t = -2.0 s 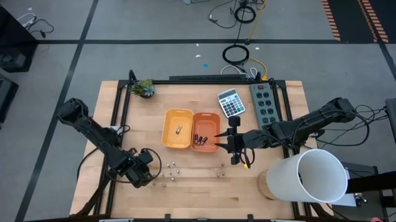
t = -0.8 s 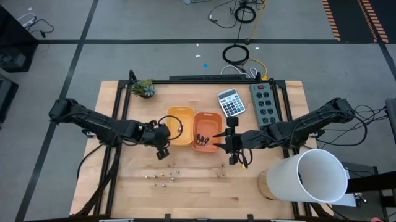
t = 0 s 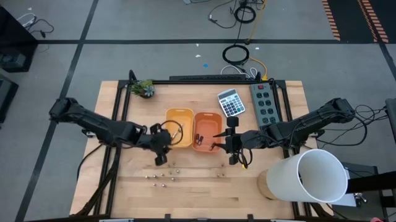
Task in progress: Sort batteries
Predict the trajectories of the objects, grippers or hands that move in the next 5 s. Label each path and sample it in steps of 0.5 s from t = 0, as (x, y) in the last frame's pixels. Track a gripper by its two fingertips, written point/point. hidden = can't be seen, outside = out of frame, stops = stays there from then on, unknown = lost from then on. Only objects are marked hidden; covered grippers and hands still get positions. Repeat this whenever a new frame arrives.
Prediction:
silver battery: (174, 135) (173, 135) (177, 137) (180, 139) (182, 140) stops
robot's left gripper: (171, 144)/(172, 149) (167, 161)/(167, 169) (168, 161)/(168, 168) (168, 161)/(168, 168) (169, 160)/(169, 167) (169, 162)/(169, 168) (169, 162)/(169, 168) (169, 165)/(169, 166) (166, 157)/(166, 159) (171, 131)/(172, 133) (174, 140)/(175, 145)

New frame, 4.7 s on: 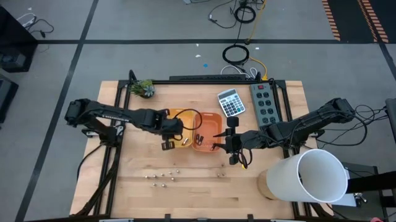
silver battery: (178, 171) hidden hidden hidden hidden hidden hidden hidden hidden hidden (176, 135)
robot's left gripper: (172, 129)/(173, 133) (173, 153)/(172, 159) (179, 163)/(178, 173) (180, 167)/(178, 176) (180, 168)/(179, 174) (184, 167)/(184, 169) (182, 136)/(182, 138) (176, 129)/(176, 131) (179, 127)/(179, 132) (179, 156)/(179, 164) (171, 170)/(169, 181)

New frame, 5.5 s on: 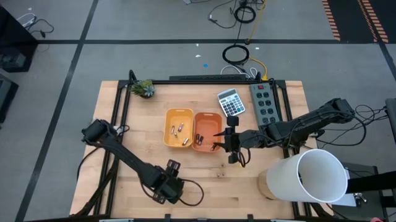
robot's left gripper: (175, 176)/(171, 186) (176, 174)/(172, 183) (175, 176)/(173, 181) (176, 177)/(175, 179) (183, 143)/(183, 145) (177, 125)/(177, 127) (176, 117)/(176, 125) (173, 143)/(172, 153) (168, 152)/(166, 162) (164, 137)/(165, 144) (163, 126)/(164, 132)
robot's right gripper: (213, 142)/(214, 136) (213, 142)/(214, 136) (213, 142)/(214, 136) (213, 142)/(214, 136) (213, 142)/(213, 136) (214, 143)/(214, 136) (214, 142)/(214, 136) (214, 142)/(214, 136) (213, 143)/(213, 137) (216, 128)/(218, 123) (212, 141)/(212, 138)

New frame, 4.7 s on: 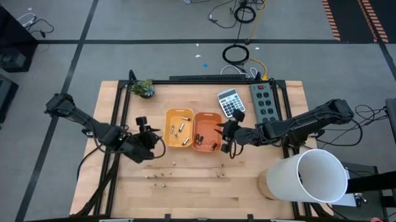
black battery: (222, 165) (222, 165) (222, 165) hidden hidden hidden hidden hidden hidden hidden (206, 122)
robot's left gripper: (161, 129)/(162, 136) (167, 126)/(169, 132) (171, 127)/(173, 133) (171, 127)/(173, 133) (171, 127)/(173, 133) (171, 127)/(173, 133) (171, 127)/(173, 133) (171, 127)/(173, 133) (171, 128)/(173, 134) (172, 128)/(173, 135) (172, 125)/(174, 131)
robot's right gripper: (215, 129)/(216, 125) (218, 148)/(218, 144) (221, 163)/(221, 158) (221, 168)/(221, 162) (224, 168)/(222, 162) (221, 168)/(220, 162) (221, 167)/(220, 163) (219, 160)/(219, 160) (208, 136)/(208, 133) (213, 157)/(210, 149) (221, 164)/(217, 158)

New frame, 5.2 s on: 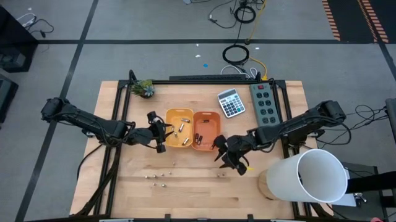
silver battery: (162, 175) (162, 175) (162, 175) (164, 176) (165, 178) (166, 180) stops
black battery: (218, 175) (218, 175) (218, 175) (218, 175) (218, 175) (218, 172) (216, 158) (215, 144) (215, 140) (215, 136) (215, 131)
robot's left gripper: (172, 125)/(174, 131) (183, 141)/(183, 147) (201, 165)/(200, 172) (212, 169)/(212, 175) (216, 172)/(217, 178) (219, 171)/(220, 177) (218, 173)/(218, 175) (213, 143)/(213, 144) (208, 128)/(208, 129) (210, 124)/(210, 131) (216, 159)/(213, 167)
robot's right gripper: (219, 167)/(214, 161) (214, 150)/(212, 147) (214, 128)/(213, 125) (215, 127)/(216, 124) (218, 126)/(219, 123) stops

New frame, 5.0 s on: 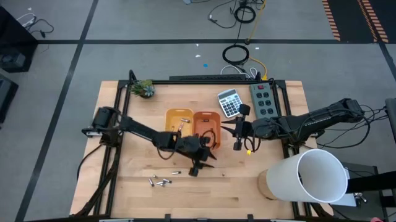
silver battery: hidden (176, 135) (176, 135) (176, 135) (176, 135) (177, 135) (181, 134) (183, 136) stops
silver battery: (174, 163) hidden hidden hidden hidden hidden (176, 142) stops
robot's left gripper: (216, 159)/(213, 167) (203, 164)/(201, 171) (180, 160)/(179, 168) (176, 160)/(175, 167) (176, 162)/(176, 164) (176, 137)/(177, 139) (176, 136)/(177, 145) (157, 166)/(156, 175) (150, 169)/(150, 178) (155, 172)/(155, 180) (158, 174)/(158, 177)

